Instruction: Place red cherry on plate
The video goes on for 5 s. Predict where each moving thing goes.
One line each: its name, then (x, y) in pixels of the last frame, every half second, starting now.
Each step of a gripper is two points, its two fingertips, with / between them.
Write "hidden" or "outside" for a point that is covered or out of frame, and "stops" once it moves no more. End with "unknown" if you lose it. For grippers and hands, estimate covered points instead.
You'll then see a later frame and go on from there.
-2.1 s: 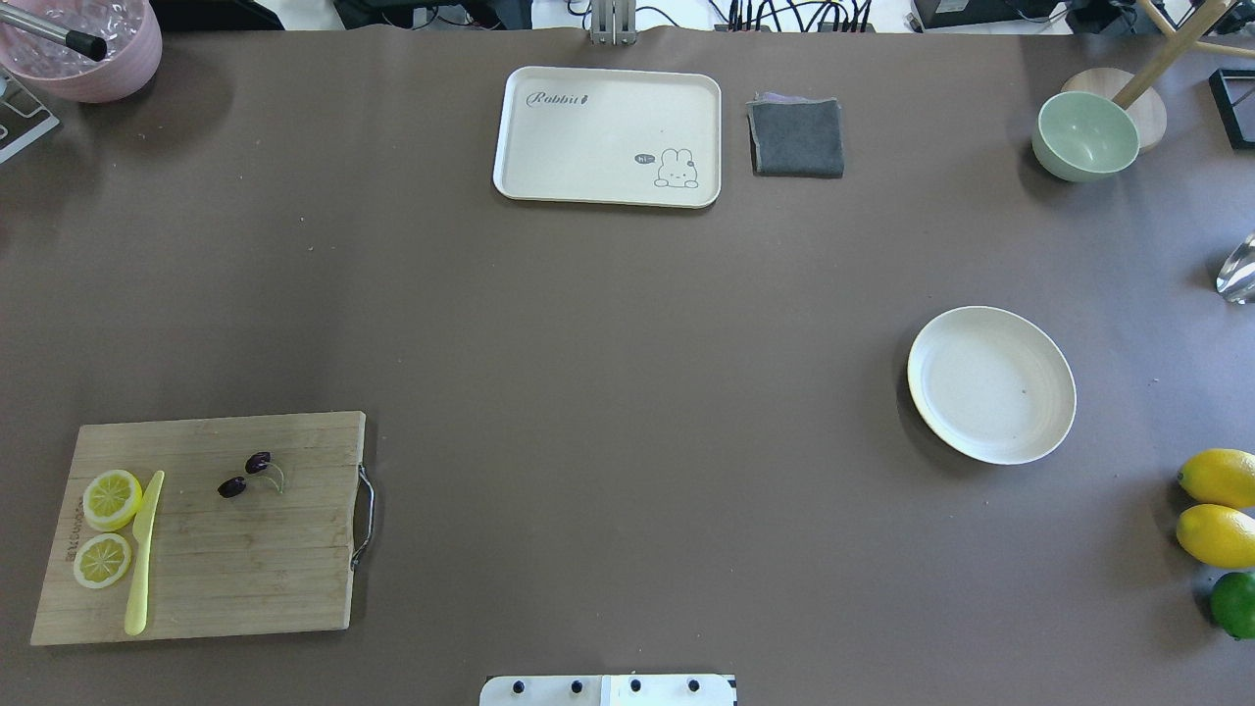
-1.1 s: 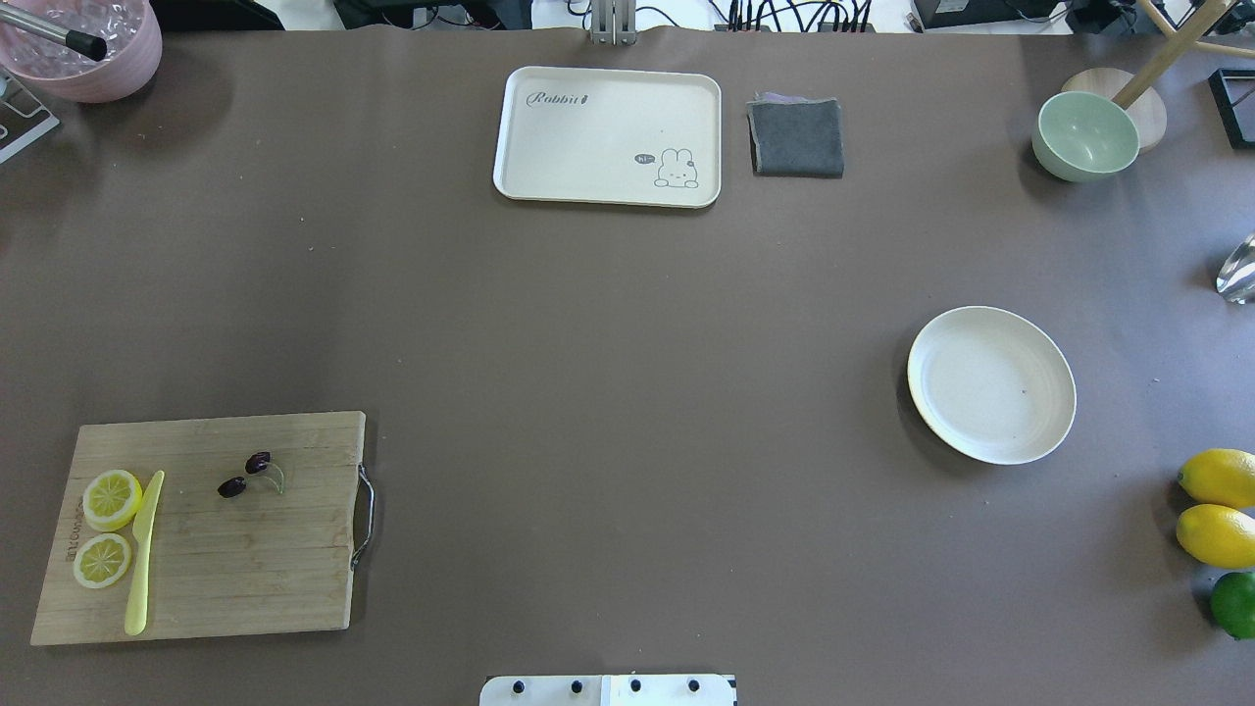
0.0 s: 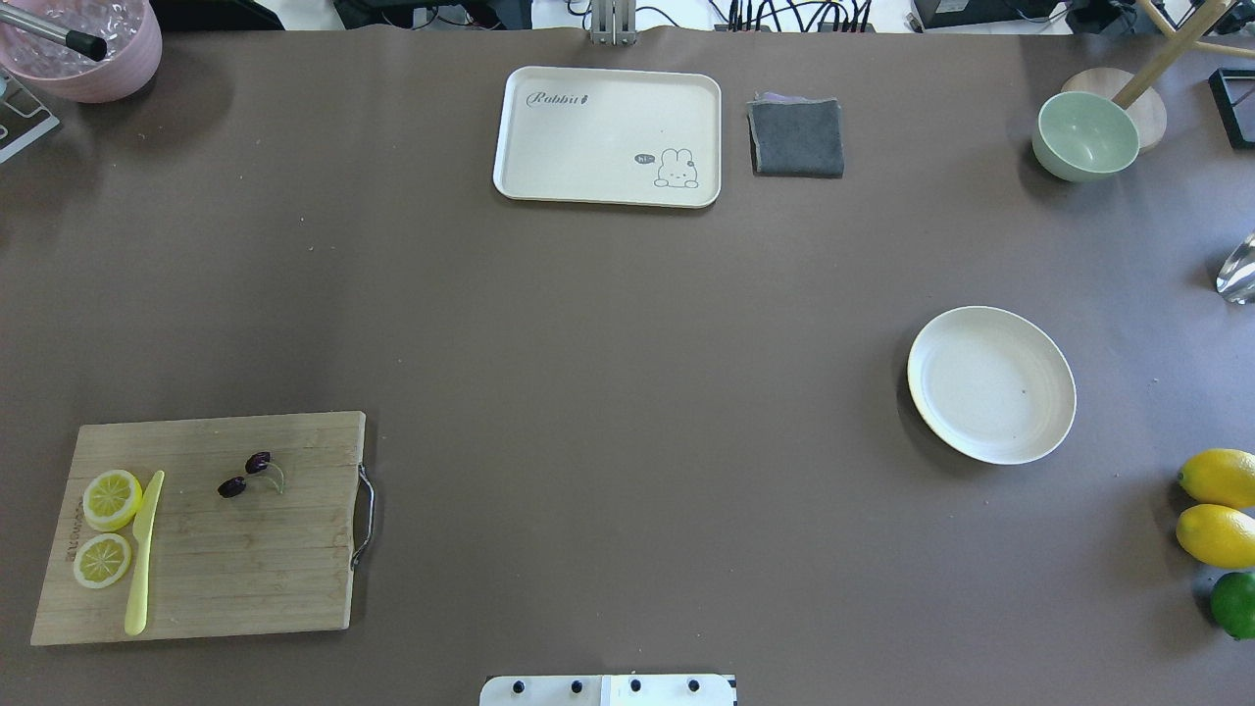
white round plate: (990, 384) (990, 384) (990, 384) (990, 384) (990, 384) (990, 384) (990, 384) (990, 384) (990, 384) (990, 384) (968, 354)
robot's right gripper: outside outside outside outside outside (1220, 220)/outside (1093, 288)/(1154, 269) (1057, 348)/(1115, 331) (1041, 369)/(1096, 352) (1048, 361)/(1058, 358) (1035, 340)/(1038, 339)

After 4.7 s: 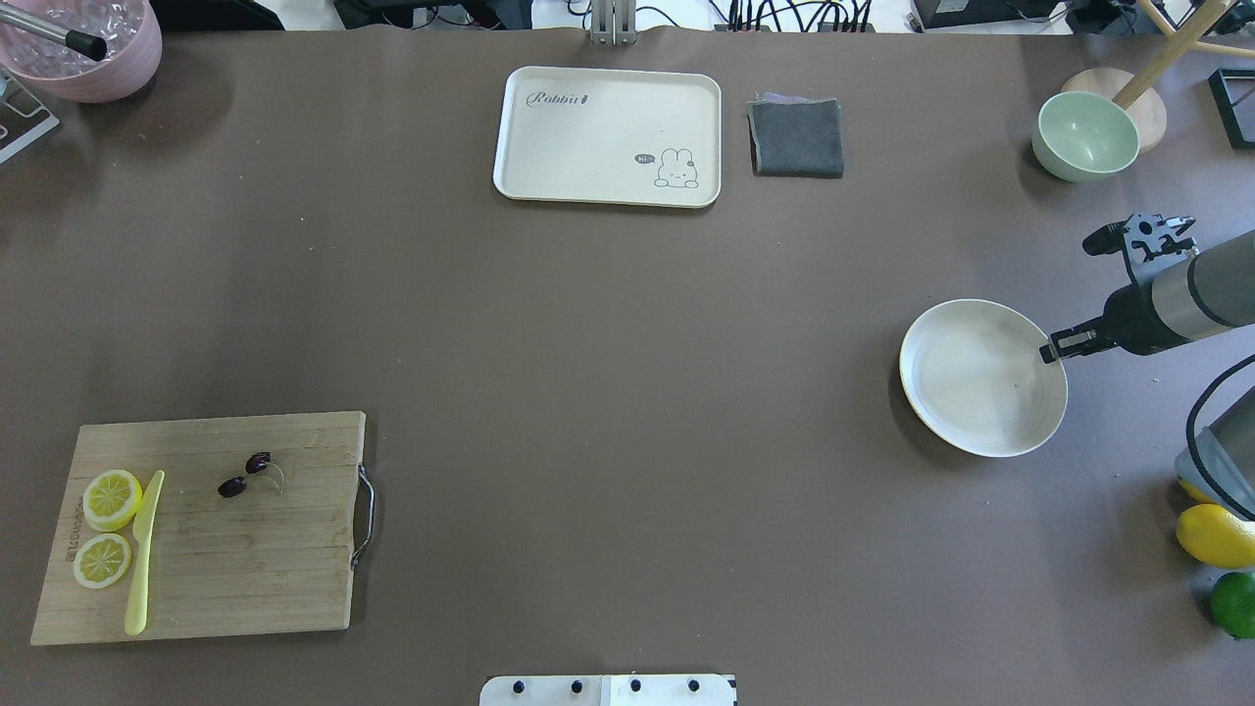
white round plate: (982, 377) (961, 343) (842, 293) (650, 326) (605, 364) (588, 380) stops
robot's left gripper: outside outside outside outside outside outside outside (28, 255)/(96, 260) (169, 353)/(231, 377) (236, 425)/(293, 457) (245, 446)/(294, 475)
robot's right gripper: (1045, 355)/(1049, 354) (1031, 324)/(1034, 323) (933, 272)/(936, 272) (728, 321)/(731, 321) (667, 367)/(671, 367) (664, 373)/(676, 373) (672, 325)/(728, 329) (799, 257)/(864, 260) (953, 232)/(1015, 230) (979, 230)/(1041, 229) (982, 226)/(1044, 225)

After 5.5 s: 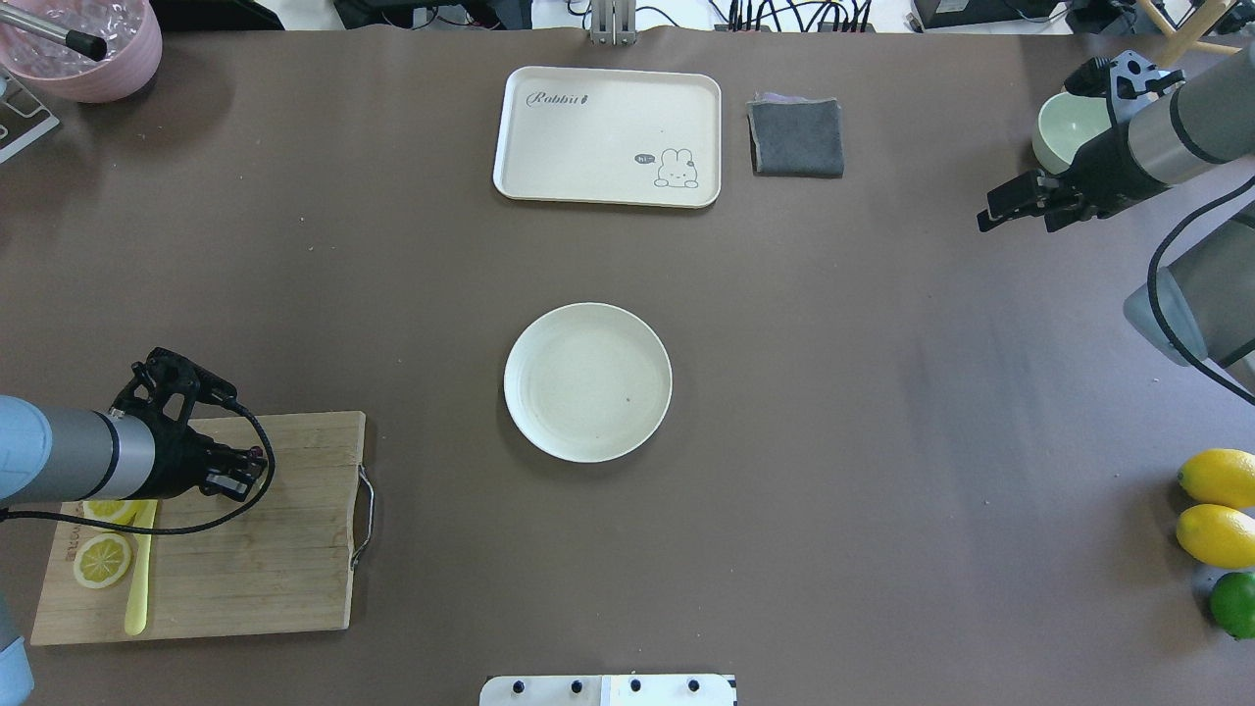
pair of dark red cherries: hidden hidden (227, 421) (363, 363) (522, 340) (585, 369) (599, 367) stops
robot's left gripper: (249, 458)/(273, 472) (244, 464)/(251, 468) (248, 406)/(254, 409) (374, 320)/(381, 322) (553, 328)/(560, 329) (599, 356)/(607, 357) (576, 354)/(623, 362) (467, 246)/(535, 247) (218, 119)/(292, 128) outside/(20, 102) outside
robot's right gripper: (982, 224)/(1044, 224) (984, 221)/(1047, 221) (986, 219)/(1049, 220) (986, 219)/(1048, 219) (985, 219)/(1047, 220) (984, 218)/(1046, 219) (983, 216)/(1045, 217) (1007, 206)/(1070, 208) (1092, 202)/(1157, 198) outside outside

